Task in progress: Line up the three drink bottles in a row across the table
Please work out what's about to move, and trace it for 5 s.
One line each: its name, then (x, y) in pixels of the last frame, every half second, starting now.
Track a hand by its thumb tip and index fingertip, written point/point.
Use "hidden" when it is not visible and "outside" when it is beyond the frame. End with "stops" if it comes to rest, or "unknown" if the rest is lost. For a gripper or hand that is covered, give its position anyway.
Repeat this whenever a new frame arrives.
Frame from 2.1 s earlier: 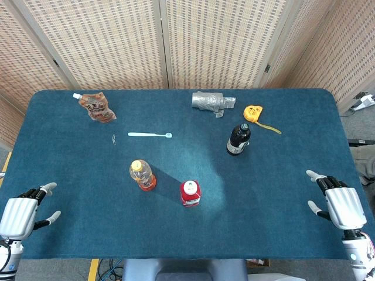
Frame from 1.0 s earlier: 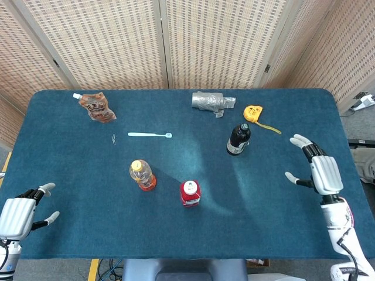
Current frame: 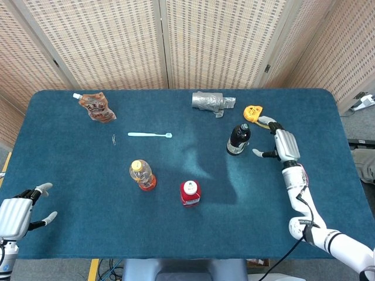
dark glass bottle with white label: (238, 139) (238, 139) (238, 139) (237, 142) (230, 156) (237, 179) (237, 186) (236, 192) (236, 194) stops
right robot hand: (253, 150)/(259, 119) (236, 149)/(240, 118) (231, 149)/(236, 119) (229, 150)/(233, 129) (224, 164)/(224, 143) (231, 188)/(229, 167) (231, 196)/(229, 174) (230, 201)/(227, 179) (232, 205)/(226, 177) (240, 206)/(233, 168) (266, 204)/(258, 170)

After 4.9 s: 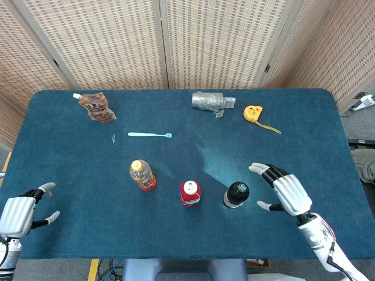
orange drink bottle with yellow cap: (143, 175) (143, 175) (143, 175) (143, 175) (143, 175) (143, 175) (143, 175) (144, 175) (143, 176) (138, 179) (132, 187)
left robot hand: (59, 212)/(54, 184) (77, 208)/(72, 179) (100, 200)/(92, 162) (115, 190)/(107, 152) (128, 189)/(120, 152) (136, 187)/(129, 150) (141, 185)/(134, 151) (144, 184)/(141, 158) (142, 183)/(137, 159) (137, 188)/(130, 162) (130, 196)/(127, 170)
right robot hand: (258, 203)/(249, 168) (299, 212)/(296, 180) (305, 218)/(303, 187) (304, 218)/(302, 186) (303, 218)/(300, 186) (303, 217)/(300, 185) (303, 216)/(301, 184) (303, 216)/(301, 184) (303, 216)/(301, 185) (302, 217)/(299, 185) (301, 217)/(298, 186)

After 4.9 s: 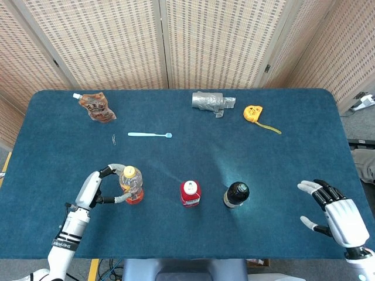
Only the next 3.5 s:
orange drink bottle with yellow cap: (132, 185) (134, 193) (139, 194) (141, 194) (141, 196) (140, 198) (135, 200) (134, 201)
left robot hand: (130, 194)/(126, 168) (132, 203)/(129, 177) (138, 204)/(135, 178) (139, 203)/(137, 177) (139, 205)/(137, 180) (139, 206)/(136, 181) (132, 210)/(130, 180) (126, 221)/(124, 181)

